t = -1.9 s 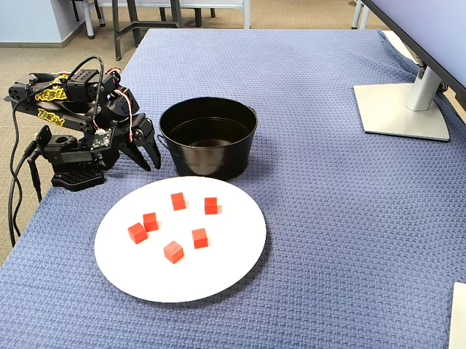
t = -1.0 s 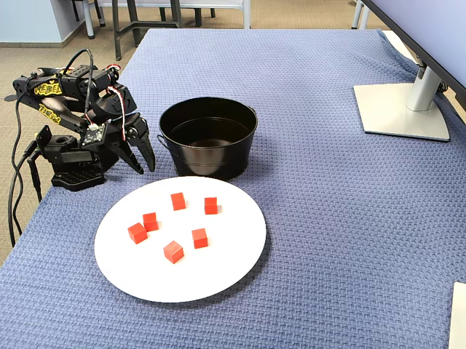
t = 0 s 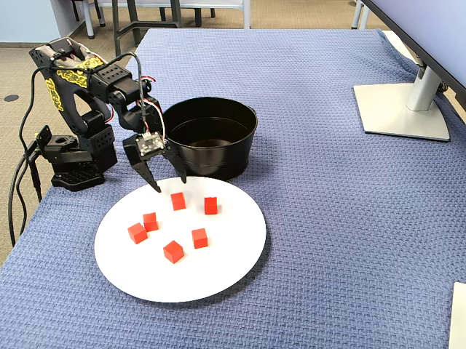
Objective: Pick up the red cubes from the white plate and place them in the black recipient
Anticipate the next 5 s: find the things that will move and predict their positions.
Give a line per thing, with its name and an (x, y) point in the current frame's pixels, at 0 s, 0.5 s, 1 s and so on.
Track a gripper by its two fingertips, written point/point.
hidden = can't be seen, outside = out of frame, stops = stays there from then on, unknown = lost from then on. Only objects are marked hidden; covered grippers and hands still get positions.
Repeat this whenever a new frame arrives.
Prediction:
red cube: (178, 201) (178, 201) (176, 199) (183, 146) (194, 135) (206, 137) (213, 139) stops
red cube: (150, 222) (150, 222) (150, 222) (150, 222) (150, 222) (150, 222) (150, 222) (146, 222) (150, 201) (172, 139) (190, 130)
gripper: (164, 194)/(177, 189) (173, 205)/(186, 201) (175, 207)/(177, 207) (174, 153)/(176, 152) (199, 116)/(216, 106) (159, 189)/(180, 185) (140, 221)/(162, 217) (139, 231)/(158, 227) (140, 228)/(143, 228) (176, 144)/(178, 143) (180, 121)/(204, 109)

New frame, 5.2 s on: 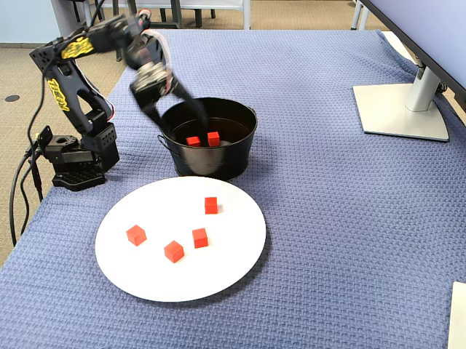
red cube: (135, 236) (135, 236) (135, 236) (136, 232) (137, 217) (176, 145) (212, 121) (218, 146) stops
gripper: (178, 144)/(199, 135) (138, 203)/(148, 208) (130, 223)/(137, 233) (132, 236)/(141, 244) (133, 233)/(135, 235) (184, 136)/(186, 135) (203, 114)/(222, 105) (194, 198)/(215, 194) (201, 213)/(221, 211) (208, 209)/(225, 207) (209, 203)/(212, 203)

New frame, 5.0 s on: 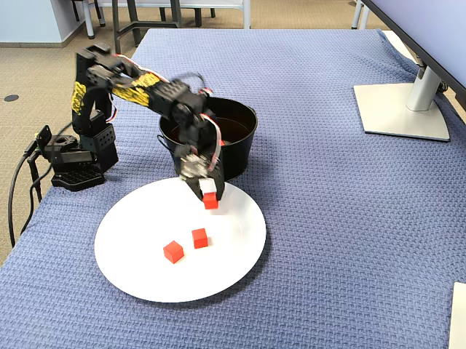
red cube: (210, 201) (217, 111) (207, 145) stops
red cube: (199, 238) (199, 238) (199, 238) (199, 238) (199, 238) (199, 238) (199, 238) (196, 230) (191, 194) (205, 128) (208, 149)
gripper: (209, 203)/(212, 203) (217, 114)/(219, 112) (203, 144)/(227, 136) (188, 215)/(210, 214) (192, 235)/(213, 233) (192, 241)/(212, 236) (195, 247)/(208, 244) (194, 248)/(197, 247) (184, 201)/(187, 200) (203, 126)/(206, 125) (188, 157)/(211, 146)

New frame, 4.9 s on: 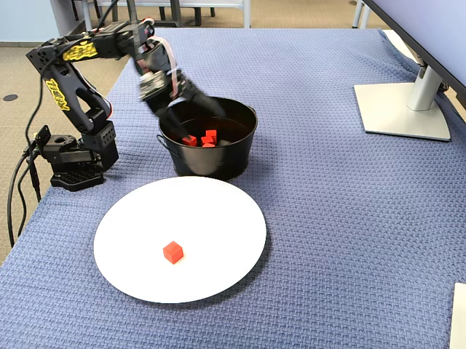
red cube: (173, 252) (173, 252) (173, 252) (172, 254) (173, 255) (173, 254) (171, 238) (180, 157) (192, 110) (217, 146) (218, 145)
gripper: (195, 142)/(219, 129) (160, 224)/(170, 226) (163, 243)/(173, 250) (167, 258)/(177, 266) (169, 257)/(178, 264) (173, 255)/(180, 259) (173, 252)/(176, 254) (181, 175)/(183, 175) (189, 99)/(191, 98) (187, 107)/(202, 97) (157, 148)/(165, 144)

